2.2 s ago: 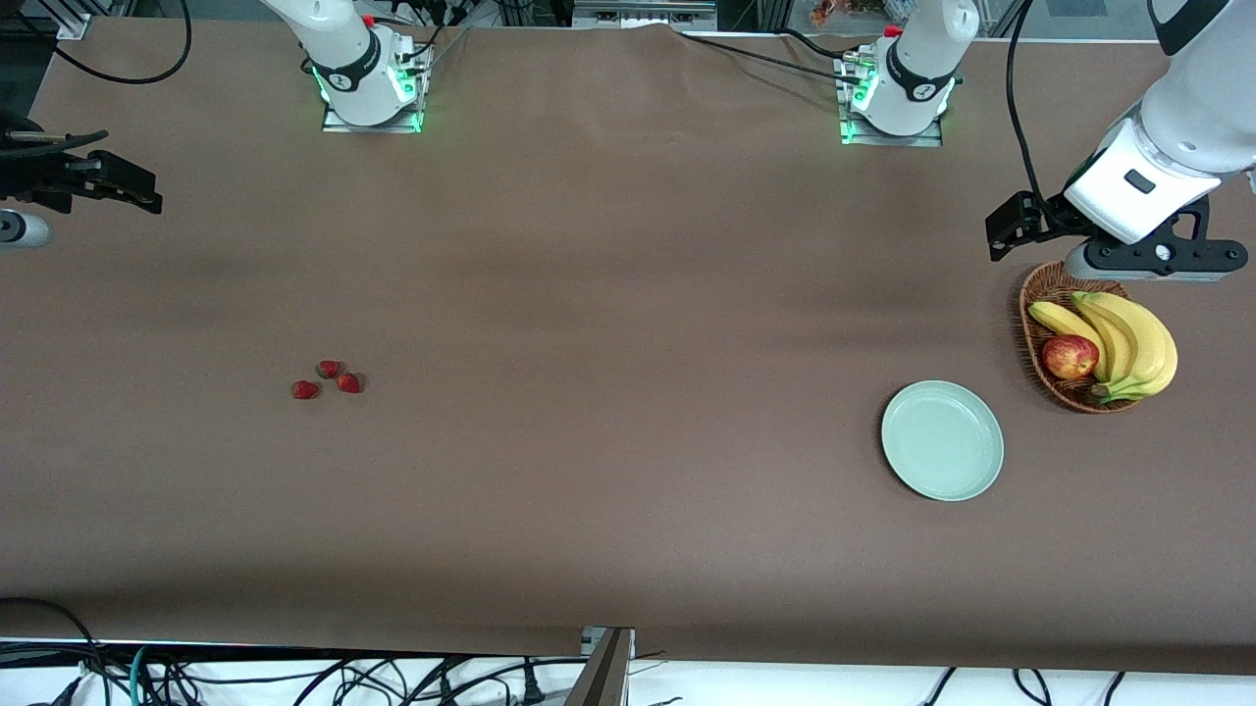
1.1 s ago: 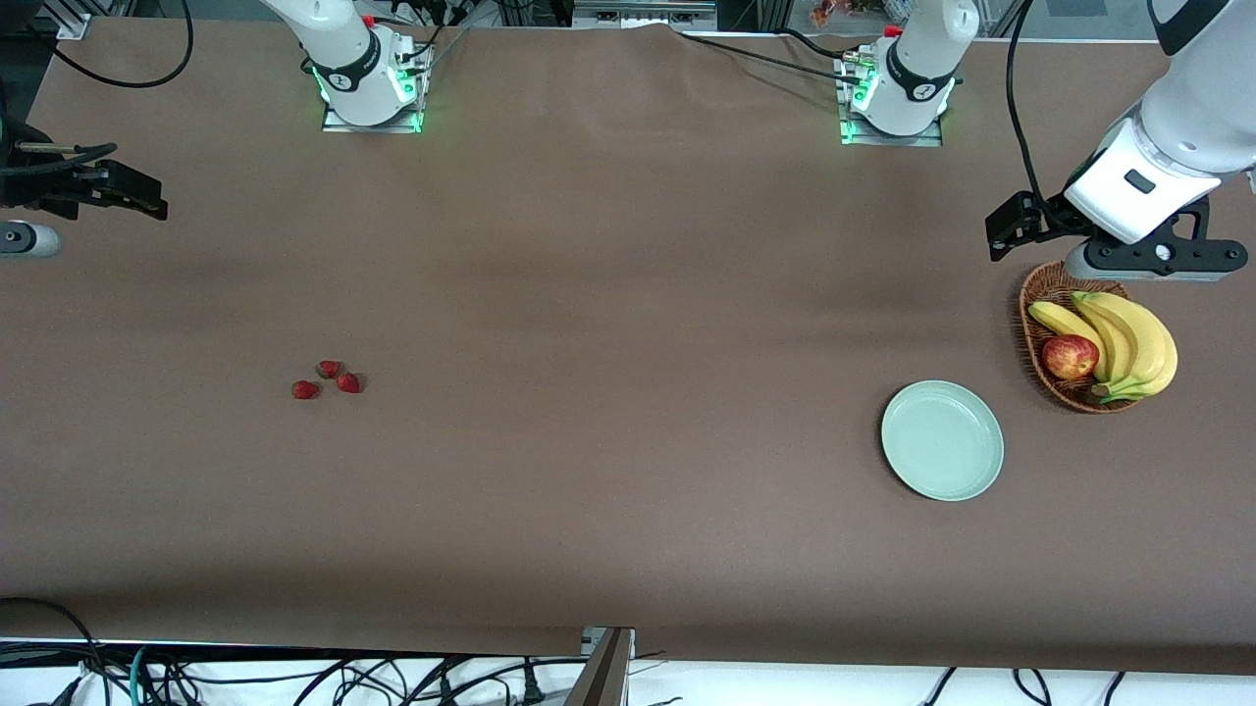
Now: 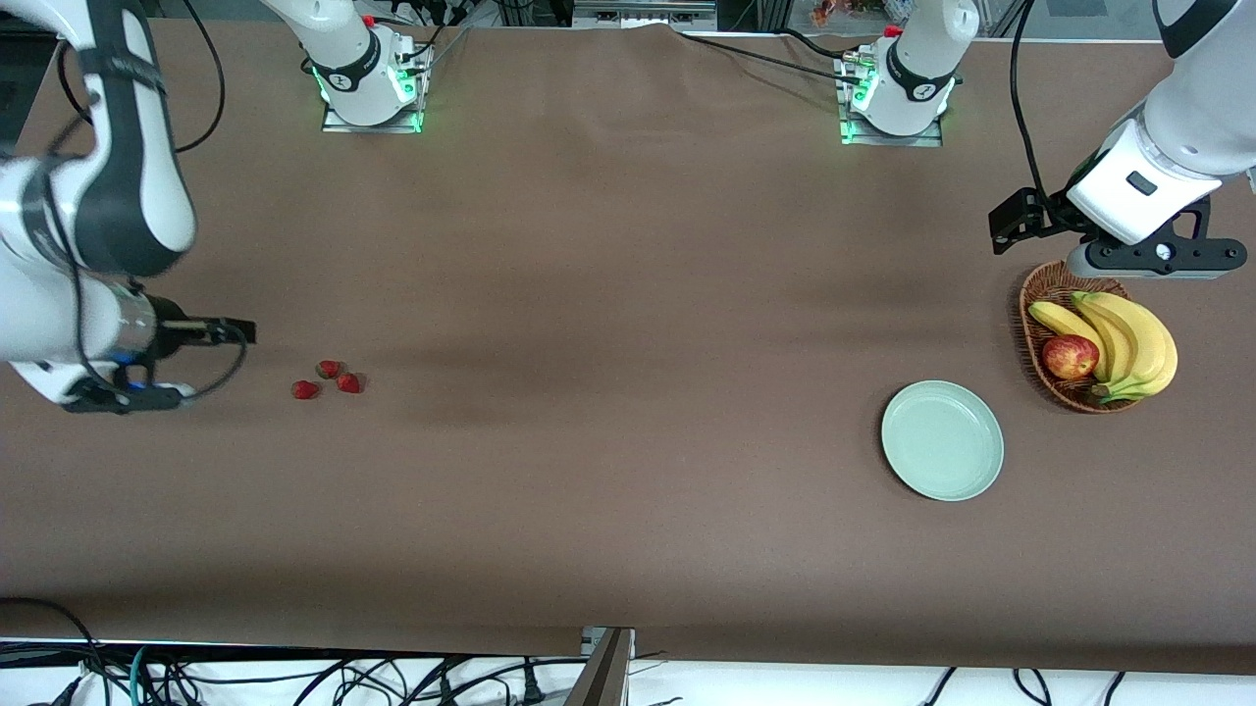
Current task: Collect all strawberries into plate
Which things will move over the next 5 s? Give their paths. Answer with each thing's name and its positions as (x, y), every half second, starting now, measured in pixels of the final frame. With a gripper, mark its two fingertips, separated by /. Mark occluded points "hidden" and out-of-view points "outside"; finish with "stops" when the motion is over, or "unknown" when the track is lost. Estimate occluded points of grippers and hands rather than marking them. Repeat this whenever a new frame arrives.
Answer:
red strawberry: (347, 382) (347, 382) (347, 382) (347, 382) (347, 382) (347, 382) (363, 385) (431, 388) (587, 367) (686, 358) (704, 353)
robot's right gripper: (184, 338)/(249, 336) (282, 380)/(337, 376) (301, 388)/(353, 383) (315, 384)/(366, 378) (315, 388)/(365, 381) (324, 386)/(363, 379) (337, 384)/(355, 382) (414, 394)/(432, 391) (584, 362)/(602, 365) (681, 351)/(698, 355) (692, 347)/(718, 353)

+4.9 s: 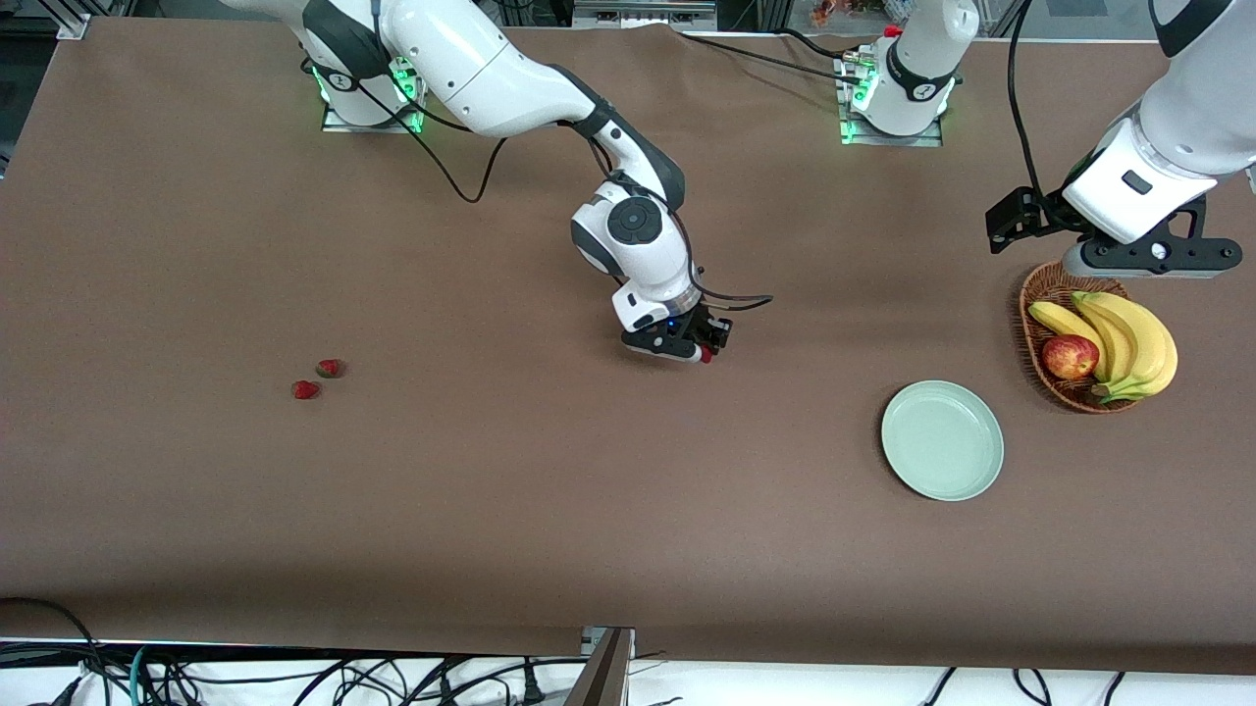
robot's left gripper: (994, 246)/(1074, 247) (994, 246)/(1073, 247) (918, 245)/(989, 253) (792, 319)/(853, 316) (713, 348)/(766, 339) (686, 358)/(735, 350) (678, 356)/(724, 347) (695, 353)/(712, 350) (768, 358)/(786, 356) (900, 395)/(918, 403) (940, 409)/(957, 422)
robot's right gripper: (693, 346)/(716, 351) (621, 371)/(674, 378) (470, 393)/(529, 396) (340, 404)/(401, 397) (290, 390)/(348, 385) (292, 369)/(347, 366) (294, 363)/(346, 362) (298, 369)/(349, 369) (313, 368)/(343, 368) (329, 367)/(347, 368) (437, 366)/(454, 368)

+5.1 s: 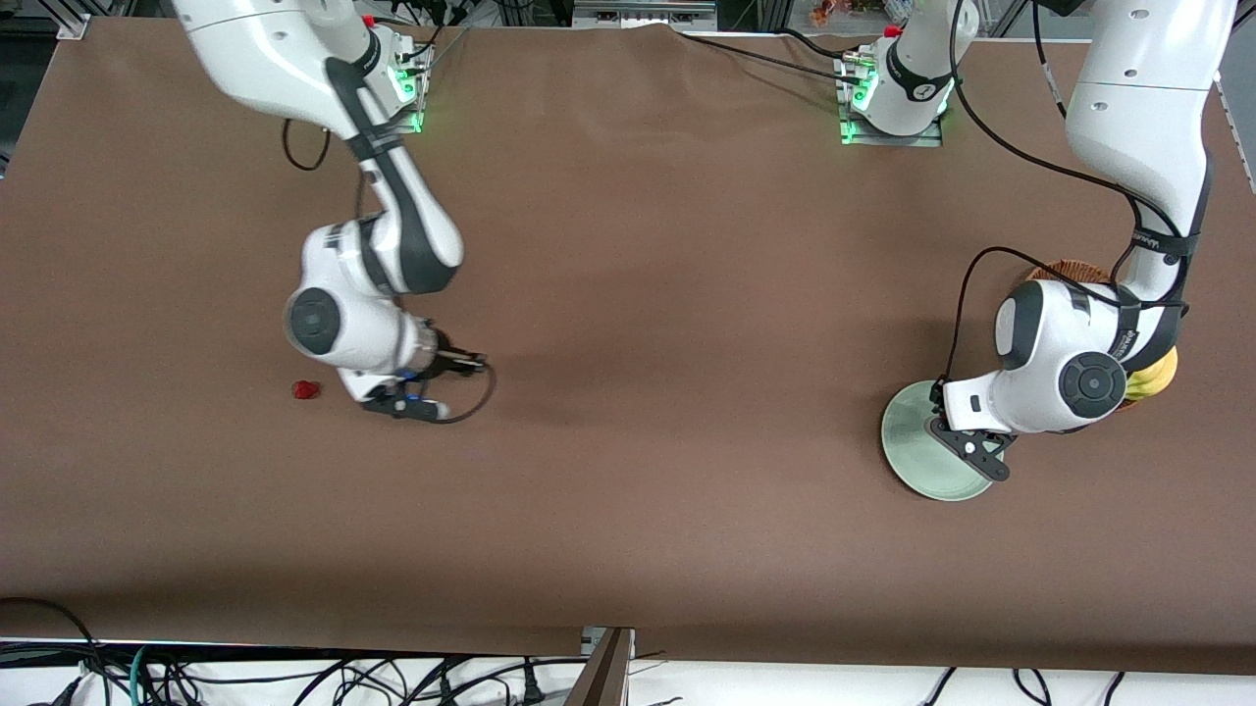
robot's left gripper: (937, 408)/(956, 422) (927, 399)/(970, 432) (933, 403)/(979, 440) (895, 395)/(944, 429) (850, 386)/(900, 413) (773, 380)/(824, 400) (718, 382)/(768, 397) (706, 388)/(755, 401) (719, 394)/(743, 401) (739, 405)/(756, 409) (874, 422)/(891, 432)
robot's right gripper: (460, 366)/(478, 368) (612, 372)/(628, 379) (686, 367)/(701, 373) (689, 366)/(721, 376) (581, 383)/(633, 392) (401, 382)/(457, 388) (302, 383)/(358, 380) (271, 389)/(324, 382) (271, 392)/(322, 386) (282, 391)/(321, 387) (292, 390)/(313, 388)

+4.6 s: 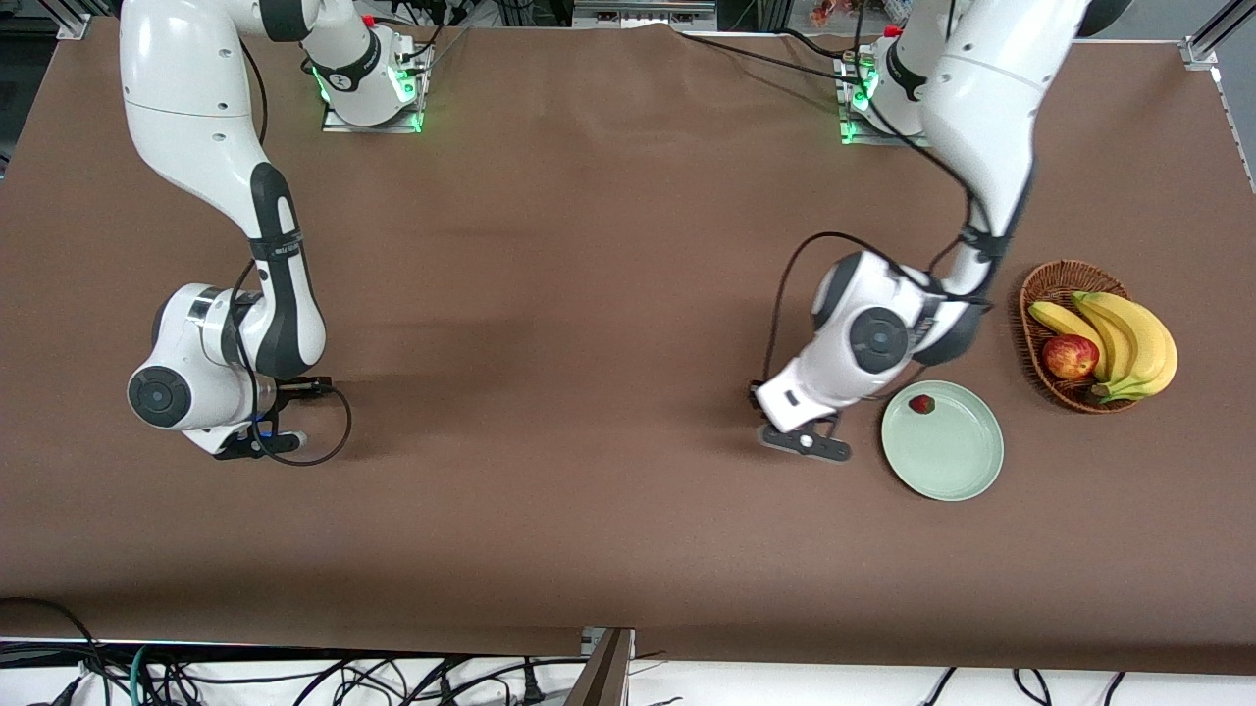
robot's left gripper: (768, 411)/(785, 416) (908, 425)/(923, 436) (921, 423)/(934, 435) (911, 414)/(943, 444) (910, 413)/(951, 451) (888, 404)/(934, 440) (862, 395)/(909, 426) (851, 392)/(899, 420) (799, 380)/(851, 394) (729, 362)/(781, 354) (716, 357)/(762, 340)
robot's right gripper: (282, 391)/(321, 387) (293, 390)/(314, 388) (395, 382)/(416, 382) (551, 367)/(570, 375) (678, 355)/(694, 364) (716, 344)/(732, 351) (710, 347)/(741, 359) (651, 364)/(701, 375) (500, 389)/(557, 389) (373, 387)/(434, 379) (244, 348)/(313, 342)

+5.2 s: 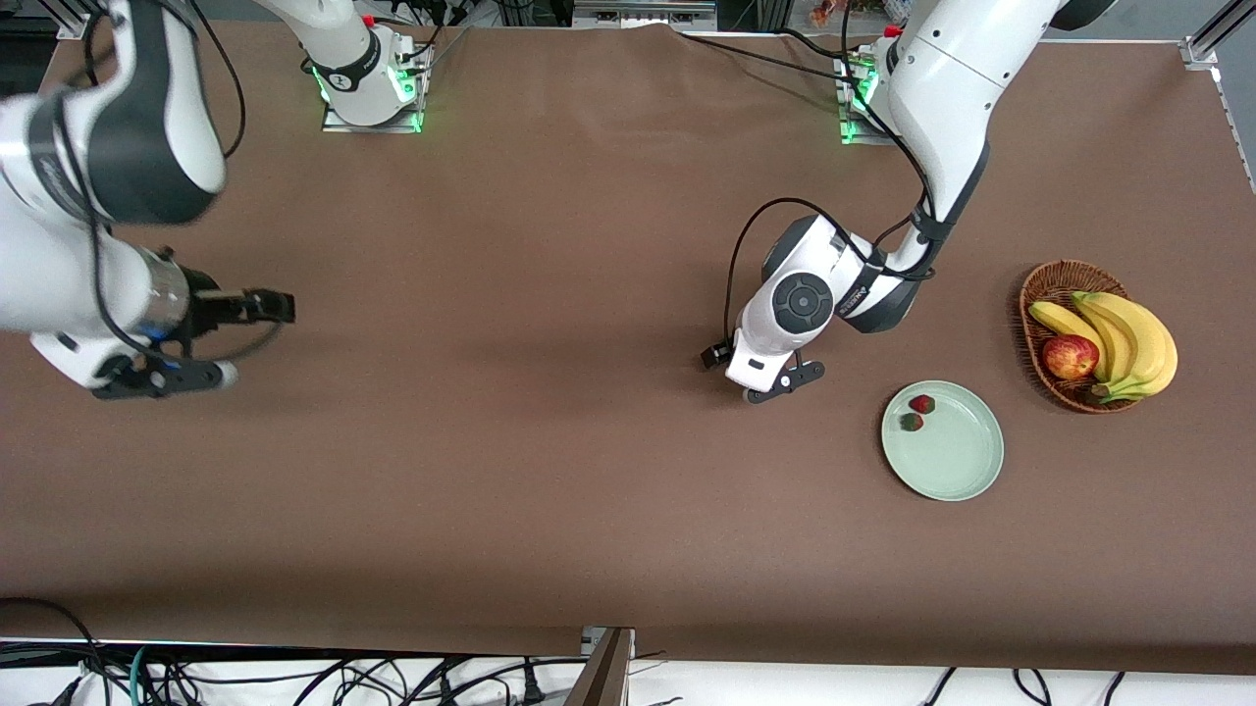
robot's left gripper: (716, 358)/(761, 339) (714, 357)/(745, 344) (715, 355)/(735, 347) (714, 352)/(730, 345) (746, 354)/(763, 348) (854, 380)/(873, 381) (916, 397)/(934, 406) (928, 428)/(946, 444) (923, 426)/(967, 467) (972, 386)/(1030, 429) (1014, 316)/(1094, 335)
robot's right gripper: (215, 320)/(285, 313) (70, 227)/(151, 229) (57, 213)/(139, 217) (82, 193)/(163, 195) (90, 196)/(170, 198) stops

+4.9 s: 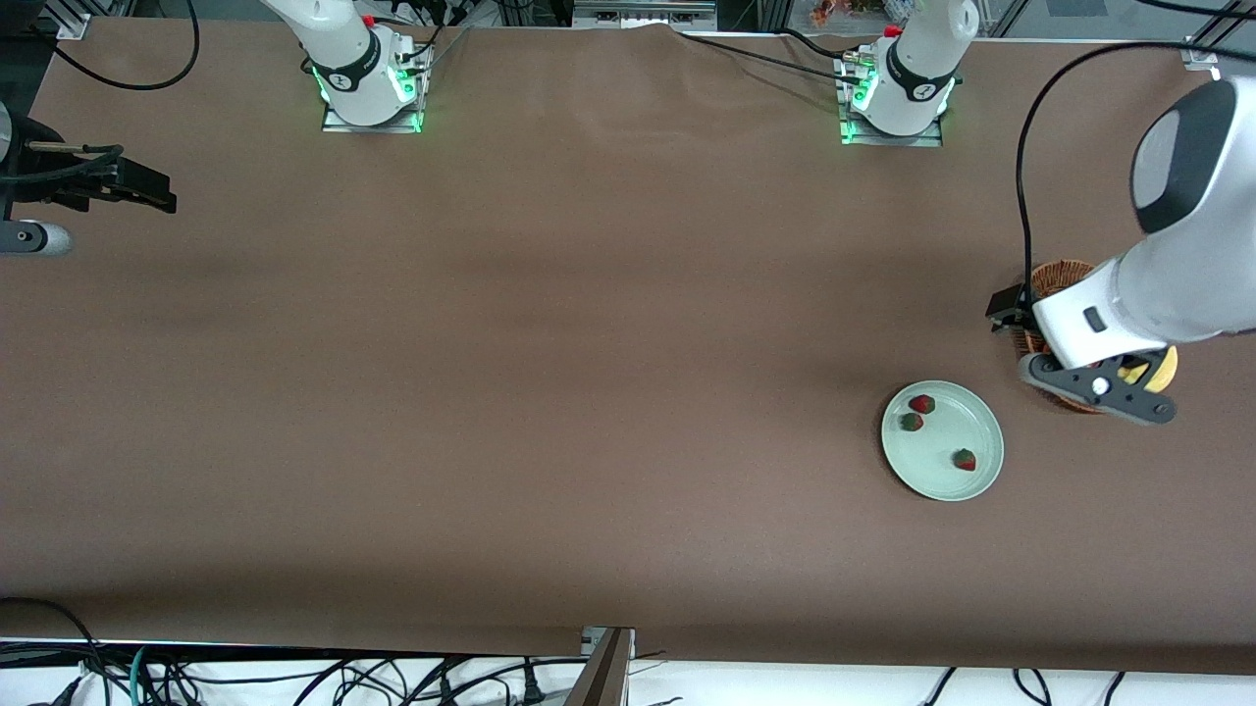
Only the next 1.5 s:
robot's left gripper: (1000, 324)/(1075, 350) (1040, 301)/(1125, 307) (1020, 248)/(1100, 251) (1020, 243)/(1099, 245)

